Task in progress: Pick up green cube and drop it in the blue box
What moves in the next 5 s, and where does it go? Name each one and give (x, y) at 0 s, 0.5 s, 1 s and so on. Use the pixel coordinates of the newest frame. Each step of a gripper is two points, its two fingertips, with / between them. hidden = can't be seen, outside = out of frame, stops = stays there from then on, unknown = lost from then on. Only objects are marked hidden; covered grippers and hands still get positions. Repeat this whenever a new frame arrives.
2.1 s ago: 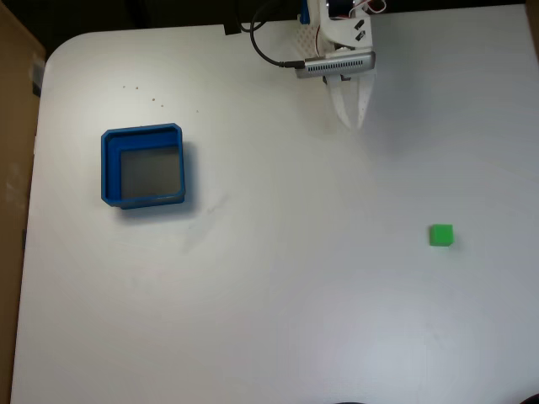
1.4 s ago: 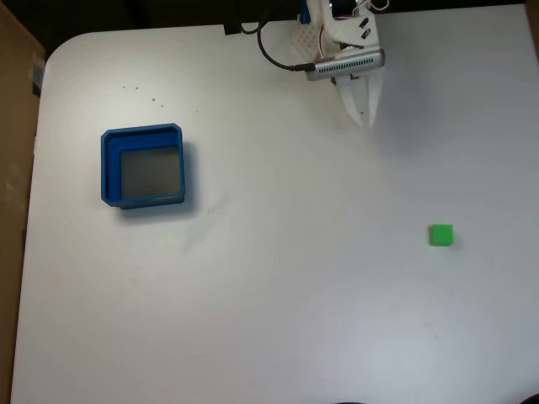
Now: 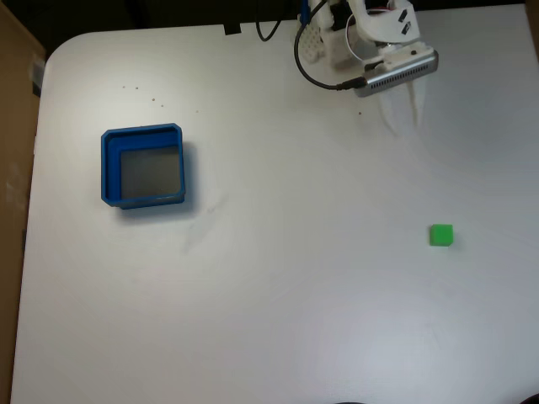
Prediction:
white robot gripper: (396, 136)/(417, 127) (396, 165)/(437, 151) (408, 174)/(447, 161) (411, 188)/(451, 177) (415, 202)/(456, 192) (417, 214)/(458, 206) (418, 222)/(459, 216) (418, 226)/(459, 225) (418, 232)/(459, 230) (419, 238)/(459, 234) (423, 242)/(462, 234)

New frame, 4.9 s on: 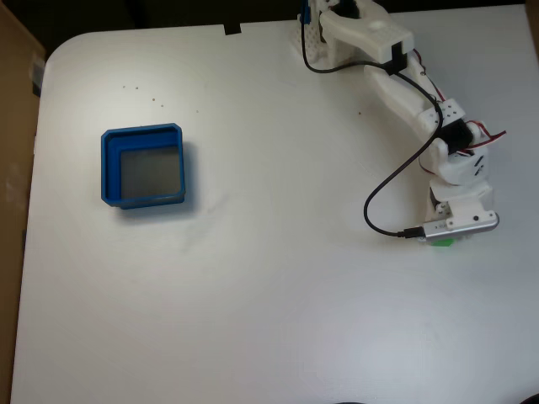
green cube: (441, 235) (441, 235) (441, 235) (441, 235) (440, 237) (426, 237) (428, 216) (362, 193) (277, 170) (193, 148) (151, 144)
white robot gripper: (423, 242)/(462, 234) (422, 244)/(461, 237) (419, 242)/(458, 236) (420, 242)/(454, 236) (426, 242)/(452, 238) (414, 240)/(437, 238) (416, 220)/(440, 216) (350, 195)/(373, 195) (267, 169)/(288, 176) (184, 144)/(203, 157) (143, 139)/(160, 154)

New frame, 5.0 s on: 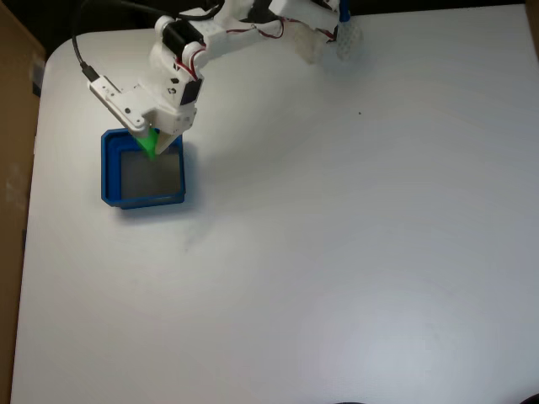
green cube: (148, 144) (138, 160) (136, 162) (141, 170) (150, 186) stops
white robot gripper: (140, 139)/(157, 154) (129, 155)/(146, 170) (128, 157)/(144, 173) (126, 155)/(144, 172) (120, 150)/(143, 172) (115, 119)/(136, 143) (139, 103)/(157, 124) (179, 95)/(191, 109) (218, 86)/(226, 94) (244, 98)/(250, 103) (292, 121)/(301, 124)

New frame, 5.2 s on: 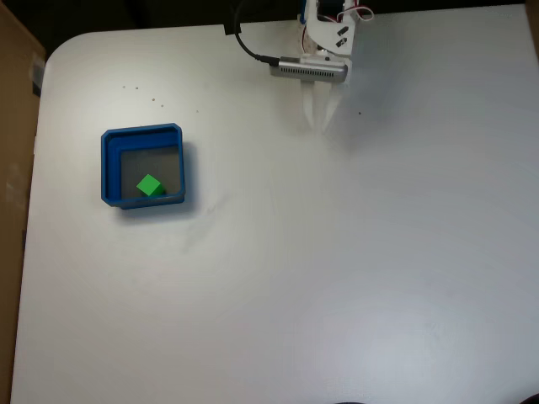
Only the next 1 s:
white robot gripper: (312, 130)/(323, 131) (332, 130)/(342, 130) (351, 130)/(361, 130)

